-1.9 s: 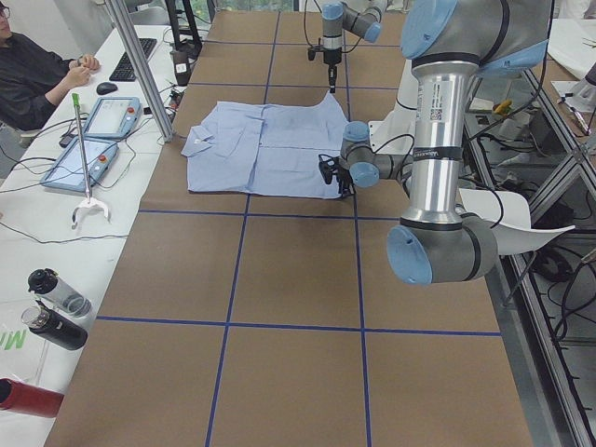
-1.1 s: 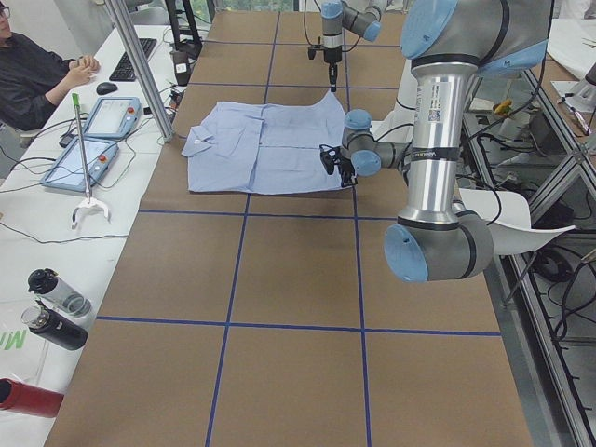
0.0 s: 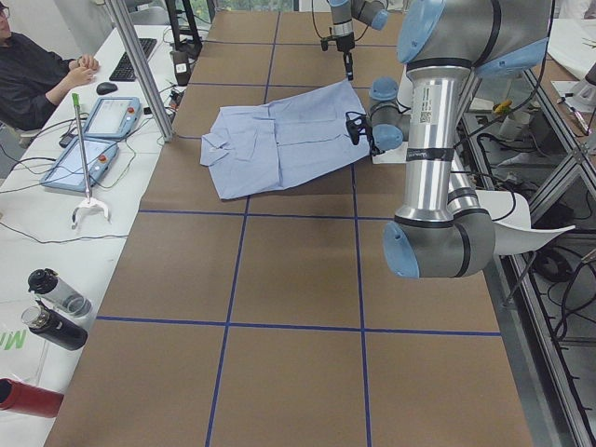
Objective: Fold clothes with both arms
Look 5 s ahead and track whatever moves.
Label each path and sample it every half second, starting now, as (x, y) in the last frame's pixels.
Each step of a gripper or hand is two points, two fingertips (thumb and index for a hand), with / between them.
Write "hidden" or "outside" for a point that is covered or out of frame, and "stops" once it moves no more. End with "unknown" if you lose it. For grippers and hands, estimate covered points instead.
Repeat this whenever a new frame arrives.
light blue shirt: (282, 142) (281, 144) (281, 147) (278, 149) (274, 150) (269, 151) (266, 150) (262, 149) stops
robot's left gripper: (372, 153)/(372, 153) (380, 151)/(380, 150) (368, 152)/(367, 152) (343, 160)/(343, 160) (328, 160)/(328, 160) (294, 157)/(294, 157) (265, 161)/(265, 161) (256, 156)/(256, 156) (254, 155)/(254, 155) (240, 166)/(240, 166) (230, 172)/(230, 172)
robot's right gripper: (352, 80)/(352, 80) (362, 79)/(362, 79) (348, 83)/(348, 83) (329, 86)/(329, 86) (309, 85)/(309, 85) (290, 87)/(290, 87) (271, 84)/(271, 84) (258, 77)/(258, 77) (250, 77)/(250, 77) (240, 81)/(240, 81) (233, 88)/(233, 88)

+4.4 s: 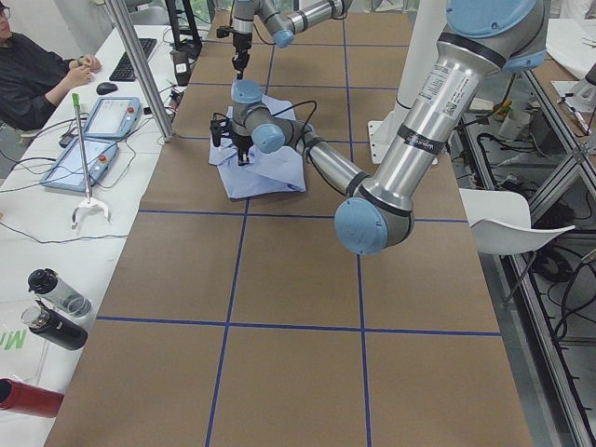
hand on the right: (85, 61)/(97, 68) (84, 61)/(95, 67) (82, 61)/(94, 67) (81, 61)/(92, 66) (77, 62)/(87, 66) (72, 62)/(80, 66) (67, 62)/(75, 67) (70, 61)/(78, 66) (71, 62)/(81, 66) (73, 62)/(84, 65) (75, 61)/(86, 64)
robot's left gripper: (242, 165)/(242, 165) (230, 172)/(230, 171) (227, 181)/(227, 181) (225, 182)/(225, 182) (225, 182)/(225, 182) (222, 189)/(221, 174) (217, 187)/(216, 166) (218, 181)/(217, 160) stops
robot's right gripper: (241, 80)/(241, 80) (234, 87)/(234, 87) (232, 90)/(232, 90) (232, 90)/(232, 90) (232, 91)/(232, 91) (230, 92)/(235, 89) (239, 93)/(247, 87) (265, 96)/(270, 90) (278, 104)/(283, 97) (281, 105)/(284, 100) (283, 103)/(283, 103)

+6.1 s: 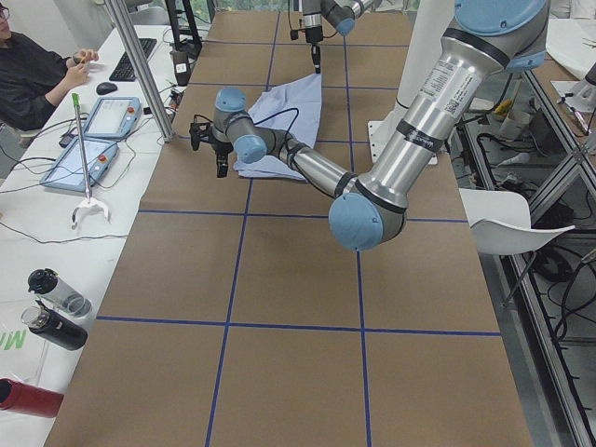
light blue shirt: (278, 130) (305, 122) (320, 119) stops
hand on the right: (80, 57)/(91, 59) (80, 57)/(92, 60) (80, 57)/(92, 60) (80, 57)/(92, 60) (79, 58)/(90, 61) (75, 61)/(85, 64) (69, 63)/(73, 69) (64, 66)/(60, 73) (64, 66)/(60, 73) (68, 64)/(71, 69) (70, 63)/(77, 66)
robot's left gripper: (220, 177)/(219, 156) (221, 174)/(220, 153) (222, 172)/(221, 151) (234, 169)/(234, 148) (283, 154)/(278, 134) (314, 153)/(305, 136) (327, 161)/(317, 147) (328, 166)/(318, 153) (329, 169)/(320, 156) (331, 168)/(323, 158) (329, 165)/(327, 161)
robot's right gripper: (320, 74)/(320, 74) (356, 73)/(356, 73) (380, 76)/(380, 76) (367, 77)/(367, 75) (325, 69)/(328, 68) (311, 64)/(314, 64) stops

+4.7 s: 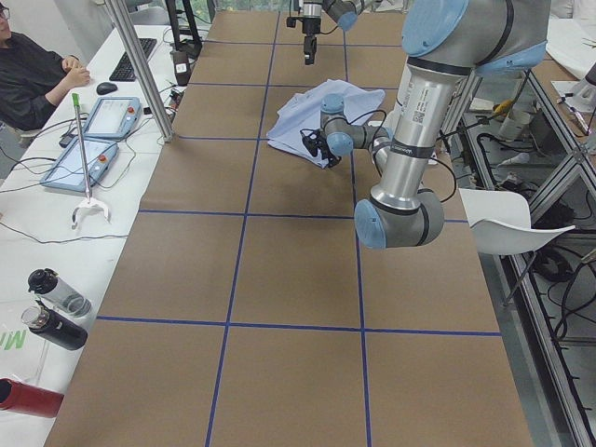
light blue shirt: (325, 119) (323, 120) (322, 121) (319, 122) (311, 125) (303, 127) (295, 129) (292, 130) stops
hand on the right: (70, 63)/(76, 67) (71, 62)/(78, 66) (72, 61)/(80, 64) (73, 60)/(81, 63) (74, 59)/(84, 62) (76, 57)/(86, 60) (76, 57)/(88, 61) stops
robot's left gripper: (331, 167)/(325, 159) (328, 163)/(328, 162) (326, 161)/(326, 161) (312, 164)/(312, 164) (285, 158)/(285, 158) (260, 161)/(260, 161) (239, 156)/(239, 156) (231, 150)/(231, 150) (230, 148)/(229, 143) (238, 141)/(233, 121) (255, 146)/(250, 124)
robot's right gripper: (308, 66)/(312, 65) (307, 66)/(311, 65) (306, 66)/(310, 65) (306, 66)/(310, 64) (305, 65)/(309, 64) (305, 65)/(309, 64) (304, 65)/(309, 64) (303, 64)/(307, 63) (301, 64)/(305, 63) (308, 77)/(311, 75) (314, 87)/(317, 82)

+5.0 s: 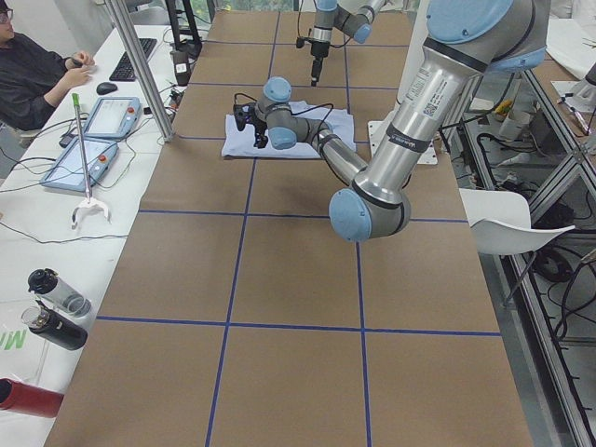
robot's left gripper: (255, 146)/(250, 124) (262, 157)/(256, 137) stops
robot's right gripper: (314, 87)/(317, 83) (324, 104)/(326, 96) (332, 113)/(333, 103) (332, 115)/(333, 106) (333, 116)/(335, 108) (334, 113)/(334, 113) (333, 110)/(333, 110) (335, 109)/(335, 109) (338, 113)/(338, 110) stops

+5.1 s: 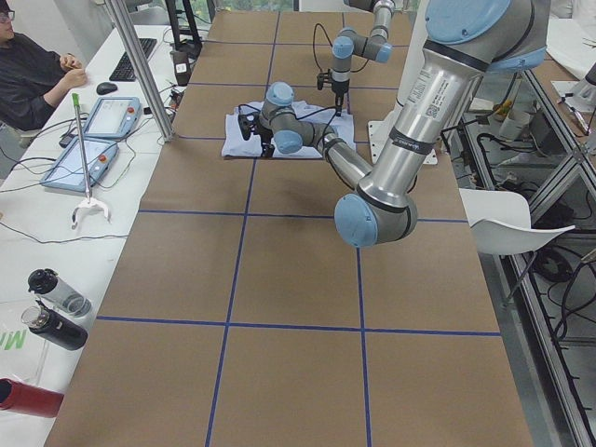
robot's left gripper: (263, 156)/(257, 136) (263, 156)/(257, 136) (263, 156)/(257, 136) (263, 156)/(257, 136) (263, 155)/(257, 135) (263, 153)/(257, 133) (292, 145)/(285, 124) (334, 144)/(325, 126) (354, 150)/(344, 134) (357, 154)/(347, 140) (361, 157)/(352, 143)
robot's right gripper: (339, 117)/(340, 111) (339, 114)/(339, 114) (340, 112)/(340, 112) (346, 106)/(346, 106) (350, 108)/(350, 106) (337, 109)/(339, 100) (325, 100)/(327, 93) stops

